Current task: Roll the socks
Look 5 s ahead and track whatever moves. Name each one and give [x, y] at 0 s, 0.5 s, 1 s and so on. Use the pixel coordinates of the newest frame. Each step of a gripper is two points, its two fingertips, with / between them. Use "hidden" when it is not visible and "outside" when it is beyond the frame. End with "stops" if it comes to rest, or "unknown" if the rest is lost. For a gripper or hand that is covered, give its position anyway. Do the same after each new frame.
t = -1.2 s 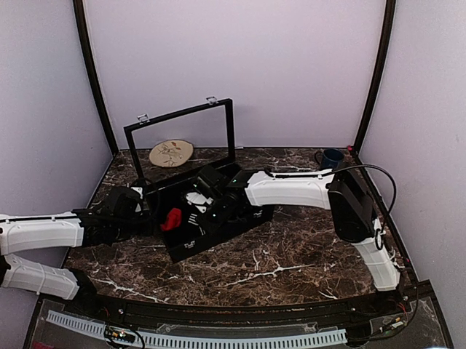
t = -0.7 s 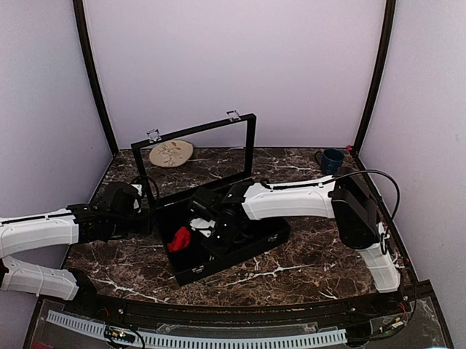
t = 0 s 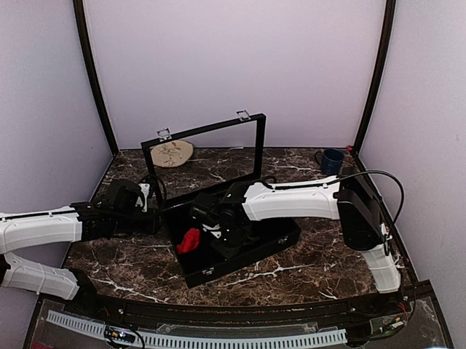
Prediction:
black box with glass lid: [224, 214] [227, 213] [227, 212] [227, 212] [227, 212] [227, 212] [227, 212] [224, 214] [219, 216] [214, 218] [213, 219]
red sock: [189, 241] [191, 239] [191, 238] [191, 238] [191, 238] [191, 238] [191, 238] [188, 233] [182, 226] [176, 218] [175, 217]
black sock with white stripes: [225, 250] [227, 248] [227, 248] [227, 248] [227, 249] [227, 250] [227, 251] [219, 248] [207, 242] [195, 236] [193, 235]
left gripper: [164, 226]/[163, 219] [166, 224]/[165, 217] [167, 224]/[166, 217] [166, 223]/[166, 216] [166, 223]/[165, 216] [165, 222]/[165, 215] [166, 222]/[165, 215] [163, 216]/[163, 208] [159, 207]/[158, 199] [154, 198]/[154, 190] [158, 193]/[159, 184]
right gripper: [225, 254]/[232, 255] [226, 253]/[233, 254] [229, 251]/[236, 253] [233, 247]/[241, 249] [227, 244]/[235, 247] [222, 245]/[230, 248] [222, 250]/[230, 252] [241, 237]/[247, 236] [270, 214]/[274, 210] [299, 192]/[300, 184] [288, 184]/[289, 176]

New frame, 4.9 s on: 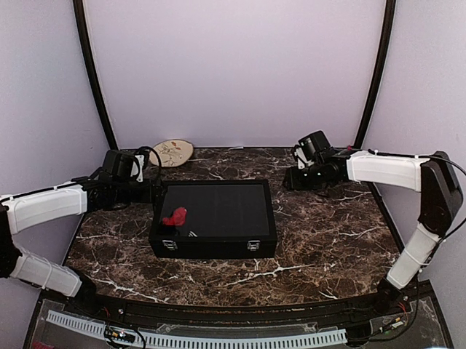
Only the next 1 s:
left gripper: [164, 196]/[164, 188] [140, 183]/[143, 170] [126, 178]/[126, 168]
right gripper: [284, 186]/[285, 178] [302, 177]/[303, 169] [322, 180]/[322, 170]

